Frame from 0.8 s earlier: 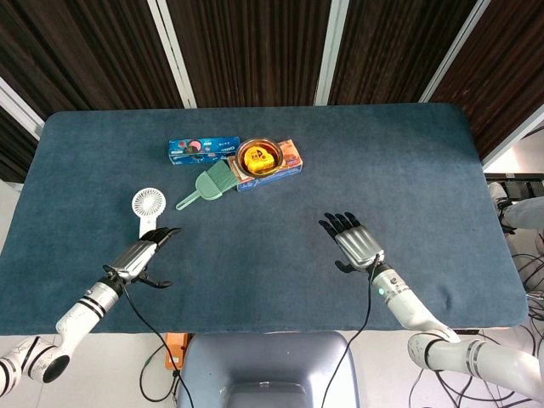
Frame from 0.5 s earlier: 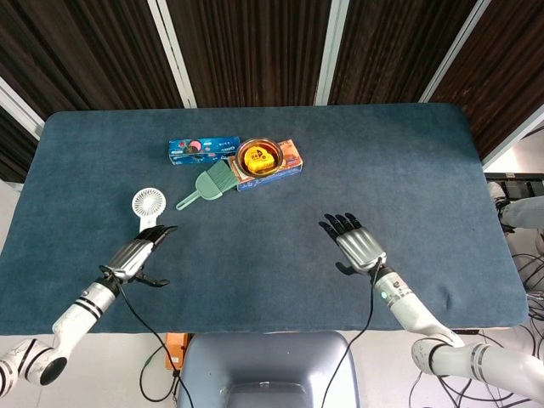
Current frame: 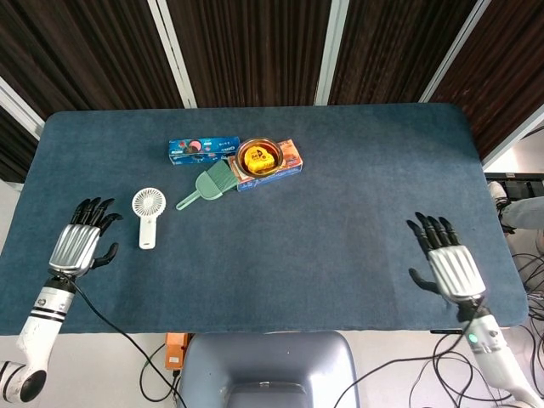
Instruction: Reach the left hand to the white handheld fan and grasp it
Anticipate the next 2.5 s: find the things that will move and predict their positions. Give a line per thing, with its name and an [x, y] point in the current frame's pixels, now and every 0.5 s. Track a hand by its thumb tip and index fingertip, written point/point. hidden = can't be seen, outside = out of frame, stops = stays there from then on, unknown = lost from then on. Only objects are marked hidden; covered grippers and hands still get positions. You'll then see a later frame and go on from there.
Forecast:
left robot hand: [116, 244]/[122, 218] [136, 230]/[132, 210] [149, 224]/[146, 212] [149, 228]/[147, 217] [149, 231]/[148, 220] [149, 232]/[150, 221]
right robot hand: [411, 269]/[408, 221] [429, 280]/[428, 230] stops

